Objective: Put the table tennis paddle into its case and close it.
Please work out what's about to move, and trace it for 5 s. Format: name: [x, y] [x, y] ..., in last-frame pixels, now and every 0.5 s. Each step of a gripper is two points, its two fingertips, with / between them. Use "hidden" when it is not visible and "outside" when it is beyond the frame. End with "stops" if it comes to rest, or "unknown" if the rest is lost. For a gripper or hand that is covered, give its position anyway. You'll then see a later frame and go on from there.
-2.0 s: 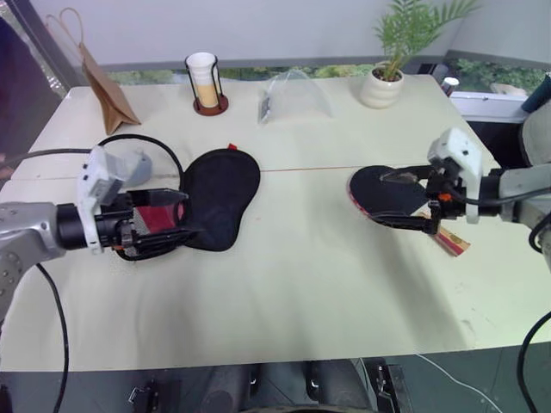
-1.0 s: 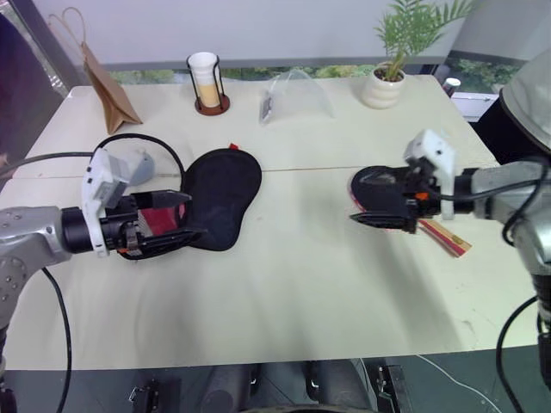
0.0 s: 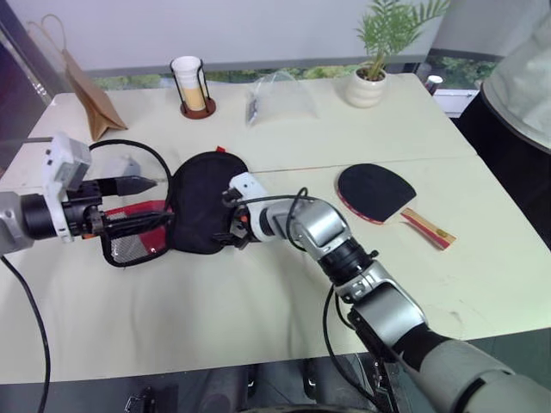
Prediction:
black and red paddle case: [170, 200] [157, 209] [209, 215] [253, 221] [262, 224] stops
table tennis paddle: [387, 199] [373, 198] [386, 201] [386, 201] [388, 200] [398, 199] [393, 189] [383, 172] [318, 179] [301, 191] [298, 198]
blue plush whale keychain: [121, 173] [108, 182] [155, 189] [196, 194] [204, 195] stops
left gripper: [158, 183]/[175, 214] [159, 192]/[176, 223] [165, 202]/[182, 233] [178, 206]/[193, 239] [184, 206]/[199, 239] [194, 205]/[209, 239] [201, 205]/[215, 239] [204, 204]/[218, 238] [210, 205]/[222, 240] stops
right gripper: [220, 206]/[211, 237] [205, 219]/[205, 237] [282, 209]/[282, 219] [327, 216]/[325, 223] [336, 217]/[328, 231] [417, 206]/[399, 231] [430, 204]/[414, 224] [413, 200]/[405, 209] [344, 210]/[342, 218] [325, 219]/[321, 227] [318, 212]/[309, 228]

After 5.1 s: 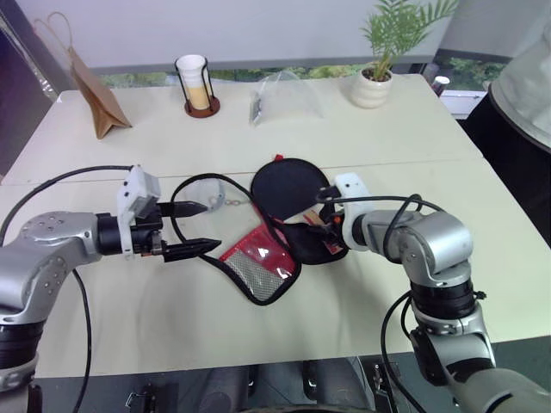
black and red paddle case: [262, 224] [264, 224] [267, 224] [275, 221] [288, 216] [301, 212] [303, 211] [303, 211] [302, 213] [305, 249] [304, 254]
table tennis paddle: [298, 200] [300, 200] [304, 200] [305, 200] [305, 200] [305, 200] [305, 200] [304, 202] [301, 206] [304, 239] [303, 245]
blue plush whale keychain: [204, 195] [207, 194] [212, 193] [212, 193] [211, 194] [210, 194] [210, 194] [210, 195] [209, 196] [220, 201] [222, 202]
left gripper: [208, 207]/[221, 243] [194, 215]/[209, 248] [174, 221]/[190, 251] [202, 201]/[218, 233] [242, 181]/[258, 216] [282, 161]/[298, 199] [266, 172]/[276, 210] [246, 181]/[259, 222] [244, 176]/[259, 216] [247, 177]/[260, 219] [239, 180]/[252, 220]
right gripper: [317, 210]/[306, 228] [326, 194]/[311, 224] [342, 176]/[326, 211] [347, 177]/[330, 209] [350, 186]/[331, 212] [353, 195]/[332, 215] [337, 208]/[325, 223] [325, 216]/[320, 226] [324, 221]/[320, 226] [327, 262]/[325, 268] [340, 242]/[332, 255]

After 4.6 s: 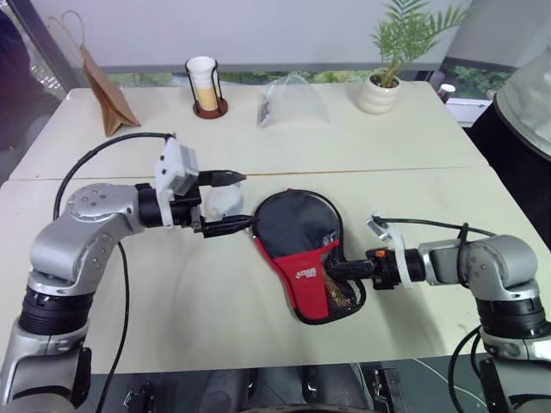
blue plush whale keychain: [223, 201] [222, 202] [222, 202] [221, 202] [222, 202] [248, 192] [287, 175] [325, 157] [349, 178] [357, 200] [356, 199]
left gripper: [247, 177]/[260, 219] [237, 181]/[250, 220] [228, 184]/[240, 222] [218, 185]/[230, 220] [216, 183]/[229, 216] [243, 179]/[255, 204] [284, 164]/[293, 182] [324, 149]/[332, 159] [334, 145]/[351, 159] [312, 135]/[335, 156] [288, 150]/[301, 180]
right gripper: [330, 266]/[327, 272] [343, 236]/[333, 251] [356, 206]/[339, 230] [317, 192]/[306, 228] [287, 213]/[280, 248] [282, 218]/[275, 252] [283, 218]/[276, 252] [285, 218]/[277, 252] [285, 219]/[277, 252] [287, 219]/[278, 252] [305, 198]/[292, 233]

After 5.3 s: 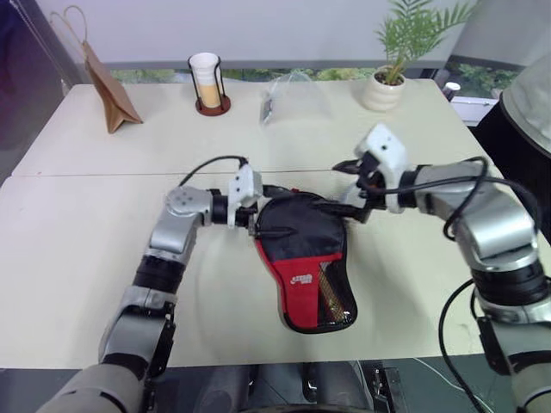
blue plush whale keychain: [356, 199] [356, 199] [356, 199] [356, 199] [357, 199] [365, 199] [386, 237] [399, 286] [410, 329] [425, 315] [396, 271]
left gripper: [294, 192]/[297, 231] [306, 224]/[313, 261] [310, 225]/[314, 262] [312, 221]/[318, 256] [309, 212]/[317, 246] [310, 213]/[318, 247] [313, 214]/[321, 249] stops
right gripper: [331, 168]/[313, 205] [372, 179]/[350, 208] [368, 183]/[345, 210] [366, 183]/[342, 209] [367, 186]/[346, 209] [369, 195]/[361, 204] [391, 235]/[382, 244] [405, 285]/[396, 296] [419, 329]/[412, 345] [437, 308]/[424, 330] [428, 214]/[408, 253]

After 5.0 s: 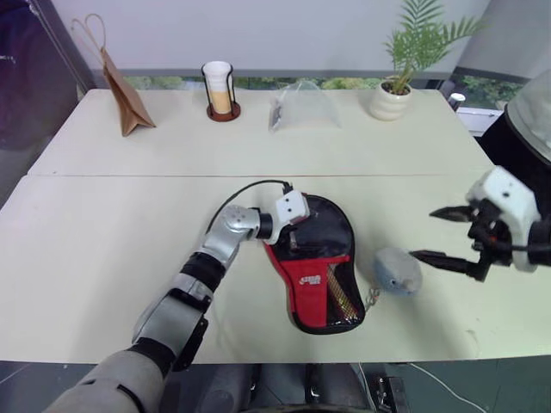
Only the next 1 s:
blue plush whale keychain: [396, 271] [407, 283] [407, 283]
left gripper: [318, 214]/[325, 248] [291, 169]/[298, 205] [233, 182]/[243, 219]
right gripper: [428, 214]/[408, 253] [417, 179]/[399, 219] [408, 184]/[393, 226]

